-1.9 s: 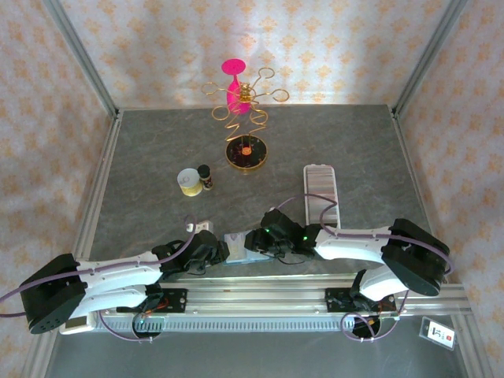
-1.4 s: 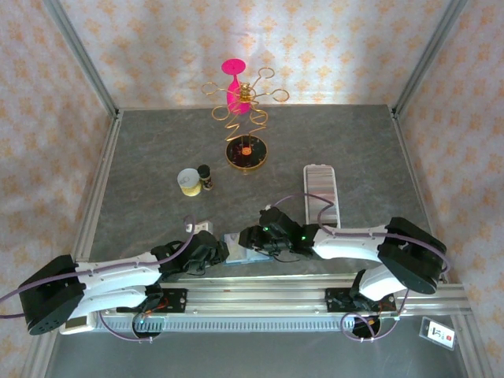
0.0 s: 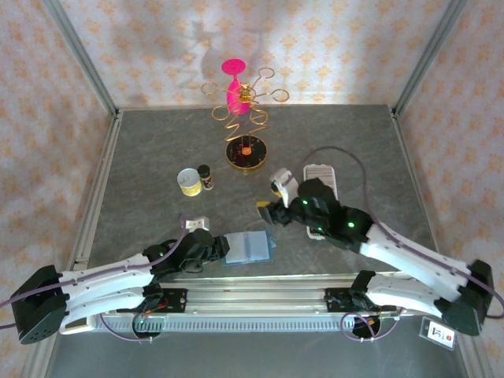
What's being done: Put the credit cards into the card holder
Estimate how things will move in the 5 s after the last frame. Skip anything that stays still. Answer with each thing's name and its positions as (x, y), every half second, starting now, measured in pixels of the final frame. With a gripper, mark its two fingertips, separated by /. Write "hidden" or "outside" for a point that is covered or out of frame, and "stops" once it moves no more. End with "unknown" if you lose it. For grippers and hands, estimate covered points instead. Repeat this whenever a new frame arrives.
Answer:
black credit card: hidden hidden hidden hidden hidden hidden hidden (318, 219) (284, 198) (260, 232) (255, 236)
robot's right gripper: (260, 203)/(273, 191) (328, 220)/(332, 200) (326, 225)/(327, 205) (324, 225)/(323, 209) (326, 222)/(326, 216) (327, 220)/(327, 218) (329, 219)/(329, 219) (320, 209)/(320, 209) (286, 201)/(286, 201) (265, 234)/(265, 234) (254, 241)/(254, 241)

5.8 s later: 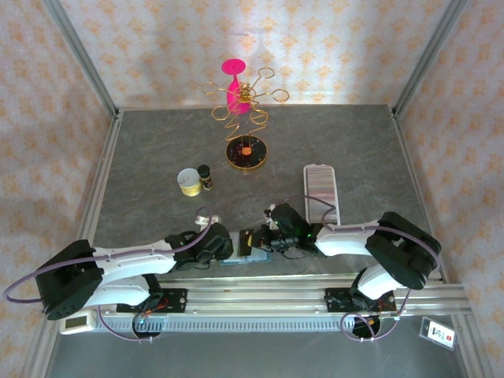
robot's right gripper: (250, 243)/(250, 243) (249, 245)/(249, 245) (247, 246)/(247, 246) (246, 248)/(246, 248) (243, 247)/(243, 247) (241, 245)/(246, 247) (245, 238)/(254, 241) (243, 236)/(250, 238) (248, 238)/(250, 238) (253, 241)/(253, 241) (250, 243)/(253, 244)

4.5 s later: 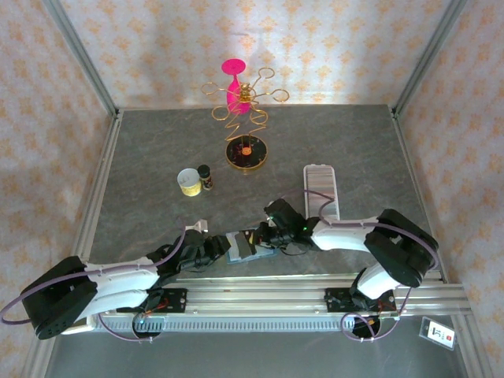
black credit card: hidden hidden hidden hidden hidden hidden hidden (249, 237) (261, 230) (284, 232) (307, 235)
robot's left gripper: (226, 246)/(231, 242) (227, 246)/(232, 242) (224, 243)/(228, 240) (237, 237)/(237, 236) stops
robot's right gripper: (253, 241)/(253, 241) (250, 243)/(253, 244) (252, 244)/(254, 244) (251, 240)/(254, 241) (251, 235)/(254, 236) (253, 232)/(256, 233) (250, 233)/(253, 234) (254, 230)/(254, 230) (265, 223)/(265, 223) (291, 199)/(291, 199) (324, 220)/(324, 220)

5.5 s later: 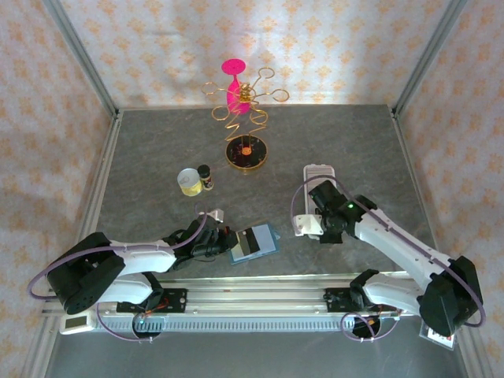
black credit card: (248, 242) (248, 242) (247, 242) (247, 243) (247, 243) (247, 243) (243, 245) (239, 246) stops
black credit card: (331, 237) (326, 235) (323, 232) (323, 228) hidden hidden hidden hidden hidden (323, 228) (323, 228)
robot's left gripper: (238, 238)/(238, 238) (239, 238)/(239, 238) (239, 238)/(239, 238) (232, 239)/(237, 237) (222, 247)/(230, 243) (223, 248)/(231, 244) (225, 248)/(232, 244) (226, 247)/(233, 242) (228, 245)/(233, 240) (227, 246)/(230, 244) (227, 245)/(227, 245)
robot's right gripper: (321, 230)/(321, 230) (317, 228)/(317, 228) (315, 235)/(317, 214) (279, 195)/(289, 191) (259, 236)/(269, 237) (251, 239)/(260, 240) (245, 244)/(251, 244) (240, 246)/(245, 247) stops

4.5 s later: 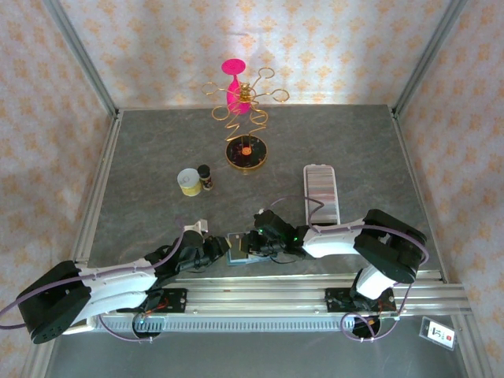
robot's left gripper: (227, 246)/(230, 243) (227, 245)/(227, 245) (226, 243)/(226, 243) (226, 242)/(226, 242) (225, 242)/(226, 242) (225, 241)/(225, 241) (238, 239)/(244, 236) (259, 244)/(259, 244) (251, 250)/(251, 250) stops
robot's right gripper: (242, 246)/(246, 247) (241, 246)/(246, 248) (253, 233)/(263, 234) (257, 234)/(272, 234) (269, 234)/(275, 234) (278, 236)/(278, 236) (272, 239)/(272, 239) (275, 238)/(275, 238) (271, 238)/(271, 238) (264, 240)/(264, 240) (263, 239)/(263, 239)

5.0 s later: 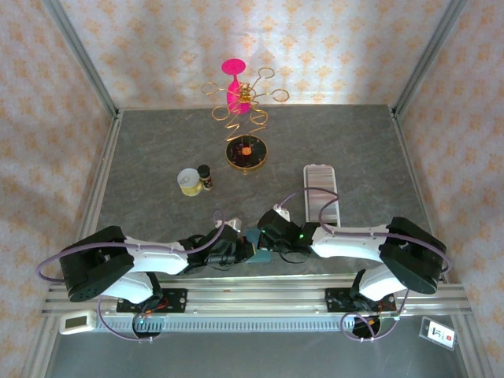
robot's left gripper: (254, 250)/(254, 250) (254, 250)/(254, 250) (253, 251)/(253, 251) (247, 255)/(247, 255) (239, 253)/(239, 253) (229, 250)/(229, 250) (222, 250)/(222, 250) (213, 248)/(213, 248) (214, 249)/(214, 249) (220, 248)/(220, 248) (240, 245)/(240, 244)
robot's right gripper: (264, 239)/(264, 239) (263, 238)/(263, 238) (260, 239)/(260, 239) (255, 239)/(260, 241) (257, 241)/(258, 241) (251, 241)/(259, 242) (250, 242)/(258, 241) (248, 240)/(258, 240) (244, 237)/(256, 238) (239, 228)/(251, 231) (260, 234)/(267, 235)

